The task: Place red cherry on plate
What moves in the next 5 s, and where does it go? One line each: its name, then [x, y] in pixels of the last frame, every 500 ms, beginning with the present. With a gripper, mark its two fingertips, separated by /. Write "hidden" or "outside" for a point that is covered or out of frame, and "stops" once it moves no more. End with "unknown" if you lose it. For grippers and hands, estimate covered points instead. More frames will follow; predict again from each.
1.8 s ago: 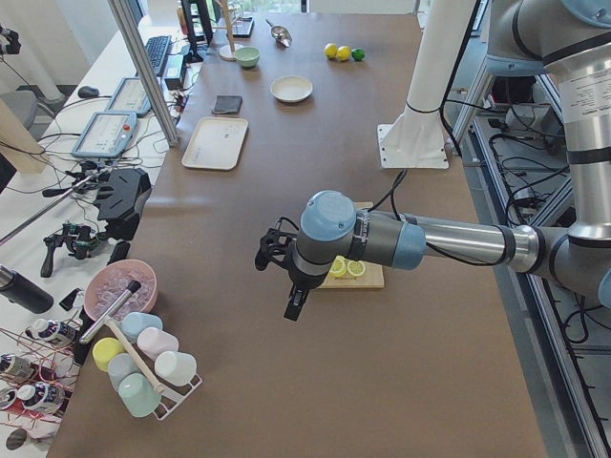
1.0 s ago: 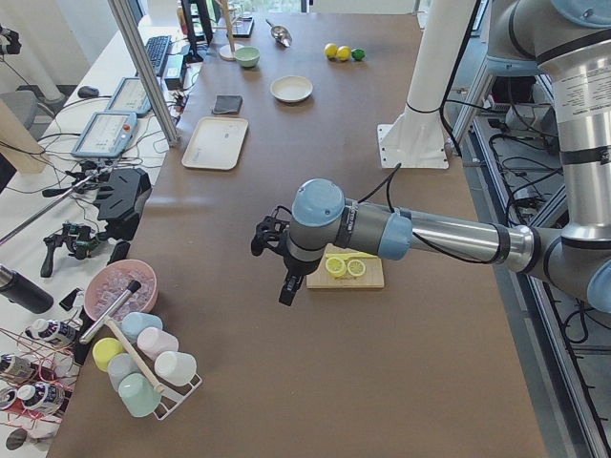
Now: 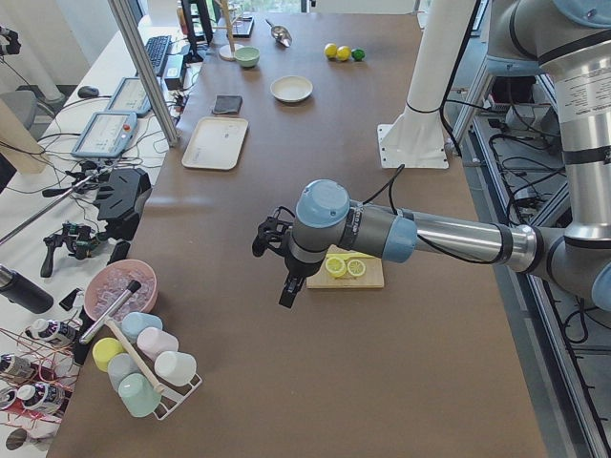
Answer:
cream round plate: [291, 89] [291, 89] [291, 89] [291, 89] [291, 89] [291, 89] [288, 91] [293, 106] [300, 119] [309, 130] [312, 136]
robot's left gripper: [287, 302]/[301, 271] [289, 302]/[303, 271] [290, 295]/[302, 264] [291, 288]/[301, 257] [292, 288]/[301, 258] [292, 288]/[302, 258] [294, 273]/[300, 244] [314, 234]/[312, 208] [330, 233]/[328, 213] [329, 236]/[328, 218] [330, 237]/[329, 223]
robot's right gripper: [311, 4]/outside [307, 12]/[305, 7] [293, 37]/[292, 31] [286, 64]/[287, 58] [289, 77]/[290, 71] [290, 79]/[290, 77] [289, 79]/[289, 79] [296, 95]/[297, 95] [309, 113]/[309, 113] [315, 121]/[315, 120] [313, 122]/[315, 120]

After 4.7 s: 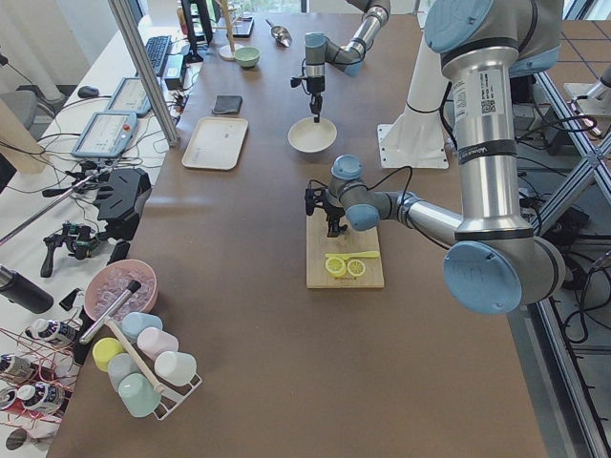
dark red cherry: [333, 229] [334, 228] [334, 228] [331, 216] [316, 169] [307, 138] [308, 140] stops
dark red cherry: [344, 227] [344, 227] [344, 226] [341, 215] [326, 169] [317, 138] [318, 140] [317, 143] stops
robot's left gripper: [330, 237]/[328, 221] [331, 236]/[330, 225] [334, 231]/[333, 227] [331, 206]/[331, 203] [313, 156]/[313, 153] [307, 140]/[307, 138] [308, 141]/[308, 138] [299, 145]/[298, 133] [268, 182]/[277, 164] [249, 244]/[266, 222] [261, 320]/[279, 292]
robot's right gripper: [315, 121]/[316, 121] [310, 120]/[313, 117] [301, 111]/[306, 106] [284, 76]/[291, 71] [287, 49]/[291, 43] [299, 38]/[300, 30] [301, 36]/[302, 29] [300, 33]/[300, 26] [298, 27]/[298, 20] [300, 21]/[299, 14] [303, 8]/outside

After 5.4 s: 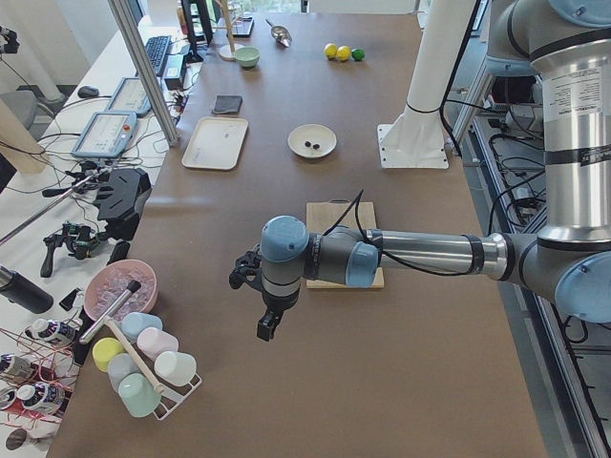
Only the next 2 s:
robot's left gripper: [271, 336]/[288, 305] [279, 325]/[295, 293] [279, 320]/[296, 289] [283, 324]/[299, 292] [283, 330]/[299, 298]

